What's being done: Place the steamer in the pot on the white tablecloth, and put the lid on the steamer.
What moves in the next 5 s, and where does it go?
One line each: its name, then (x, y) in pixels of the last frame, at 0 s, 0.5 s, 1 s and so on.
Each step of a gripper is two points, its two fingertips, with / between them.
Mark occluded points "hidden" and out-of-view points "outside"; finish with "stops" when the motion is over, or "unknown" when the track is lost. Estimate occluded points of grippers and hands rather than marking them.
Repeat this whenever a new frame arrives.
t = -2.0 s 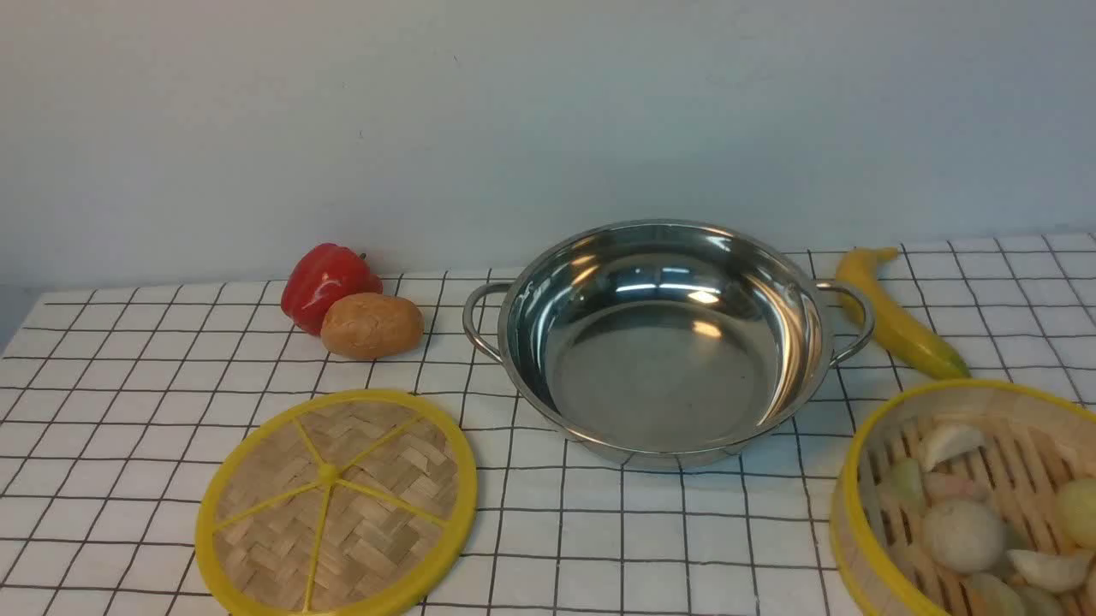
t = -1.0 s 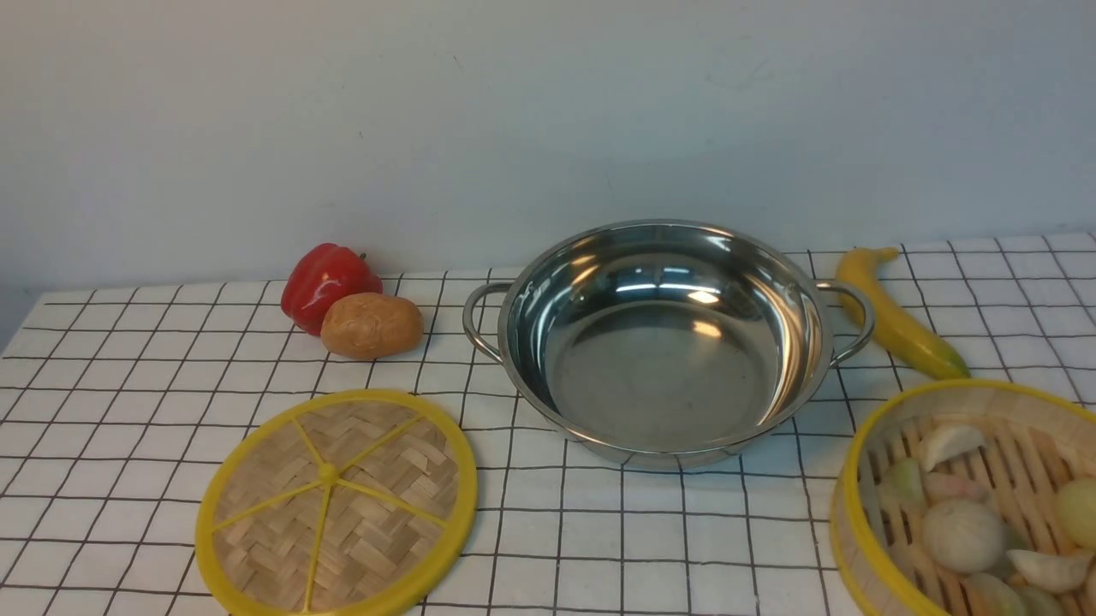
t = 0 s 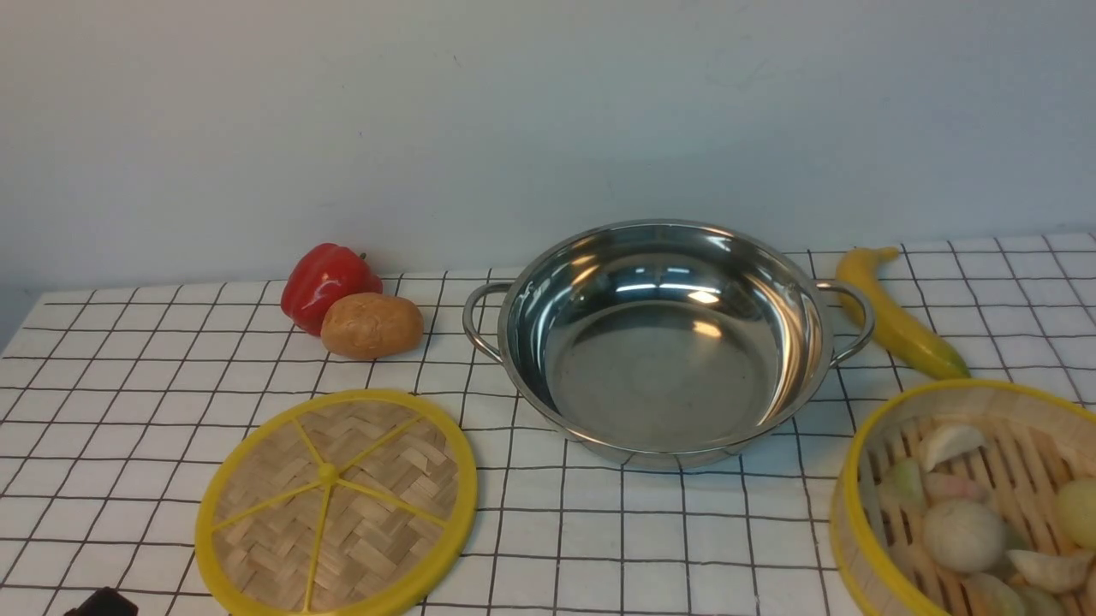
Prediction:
bamboo steamer with food: (997, 518) (997, 518) (997, 518) (997, 518) (997, 518) (997, 518) (997, 518) (998, 518) (1000, 518) (1003, 515) (1022, 445)
robot's left gripper: outside/(117, 608) outside outside outside/(35, 433) (137, 522)/(181, 518) (147, 513)/(190, 509) stops

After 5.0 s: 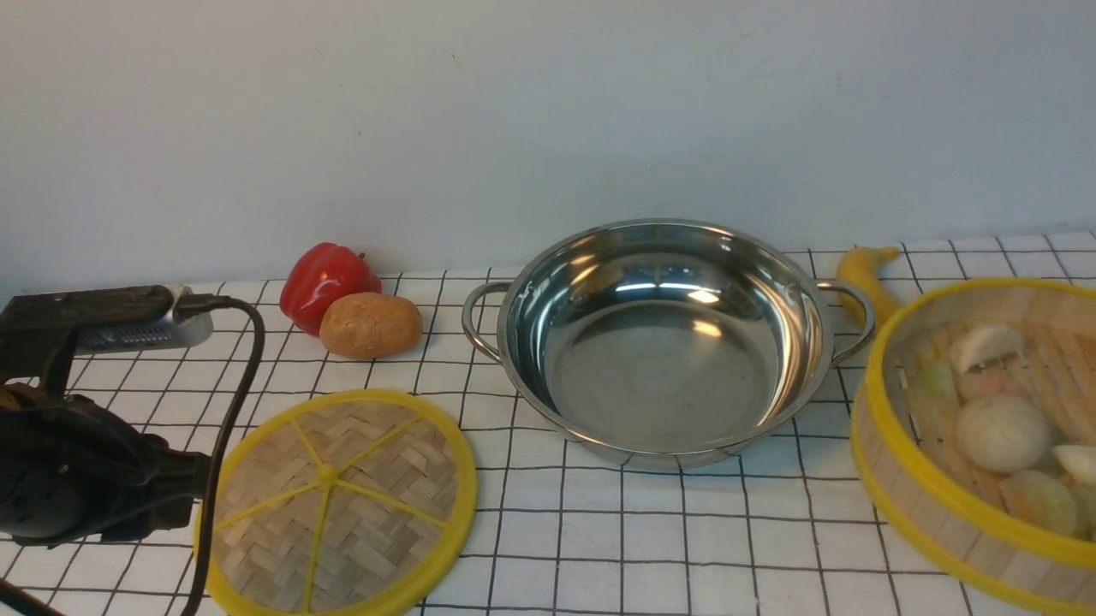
bamboo steamer with food: (1022, 445) (871, 386) (720, 327) (666, 330) stops
robot's left gripper: (149, 511)/(192, 507) (149, 505)/(192, 501) (149, 503)/(192, 499) (153, 502)/(196, 498) (155, 502)/(197, 497) (155, 501)/(197, 497) (166, 468)/(207, 463) (247, 438)/(281, 433) (316, 460)/(347, 459) (321, 441)/(353, 442) (328, 474)/(359, 475)
robot's right gripper: outside (889, 251)/(901, 253) (762, 259)/(773, 260) (773, 303)/(783, 304) (773, 308)/(783, 308) (769, 310)/(783, 311) (739, 303)/(780, 307) (797, 174)/(847, 170) outside outside outside

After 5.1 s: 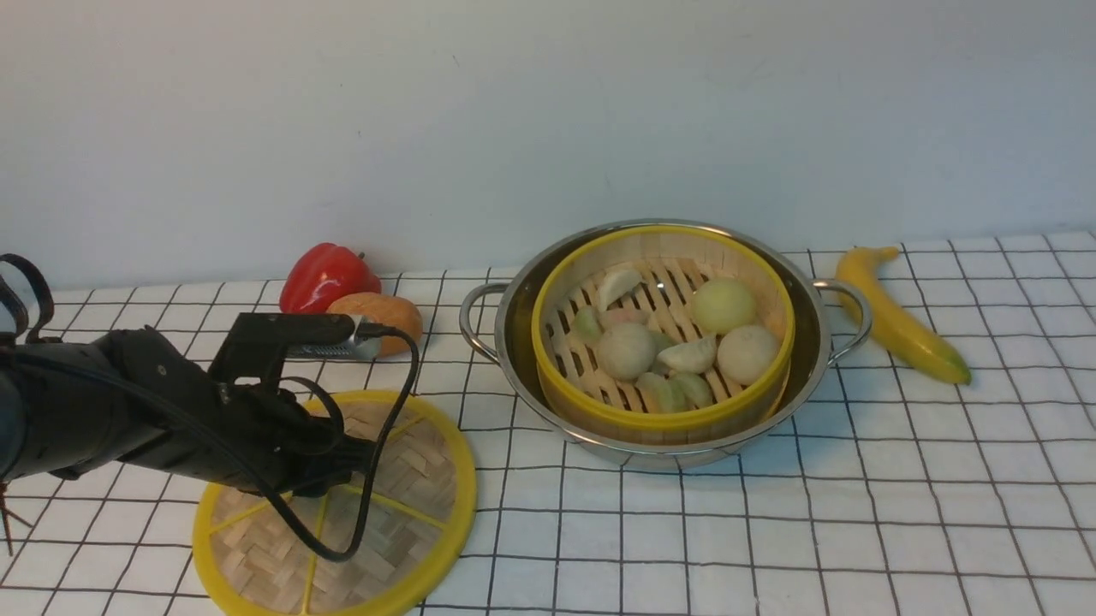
yellow-rimmed woven lid: (336, 503) (288, 483) (362, 330) (628, 291) (645, 306) (658, 315) stops
robot's left gripper: (329, 473)/(357, 473) (297, 433)/(314, 435) (376, 255)/(395, 258) (651, 250)/(668, 257) (649, 262)/(665, 270) (664, 273)/(680, 279) (671, 272)/(687, 279) (671, 276)/(687, 283) (654, 272)/(694, 289) (522, 122)/(578, 164) outside

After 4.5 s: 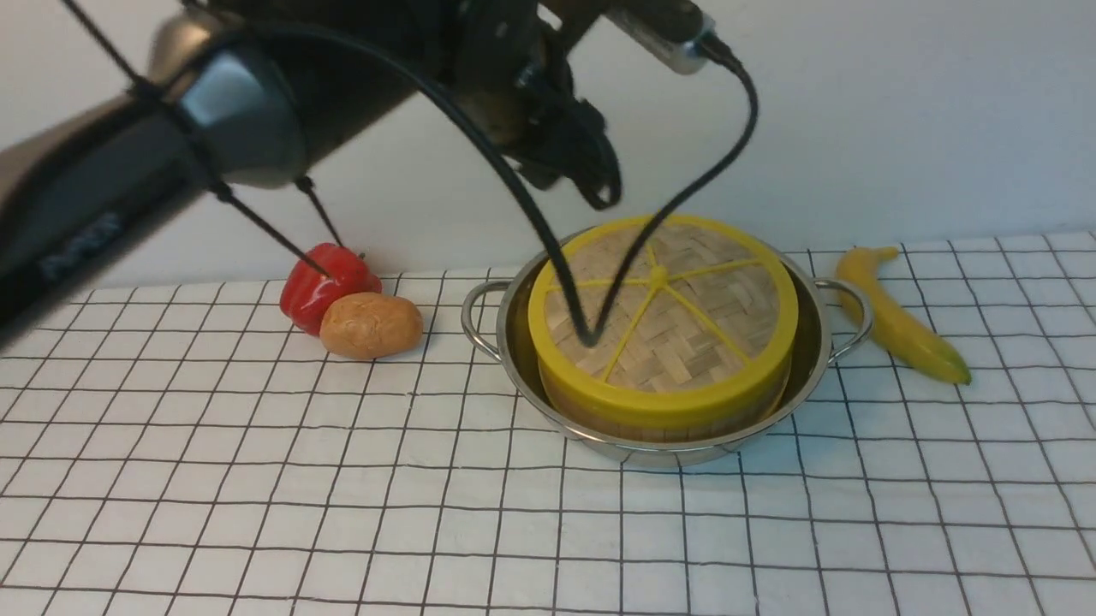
robot's left gripper: (522, 122)/(578, 164) outside (201, 247)/(201, 247) (261, 435)/(264, 437) (261, 431)/(269, 435) (98, 381)/(114, 390) outside outside (11, 612)/(44, 613) stops

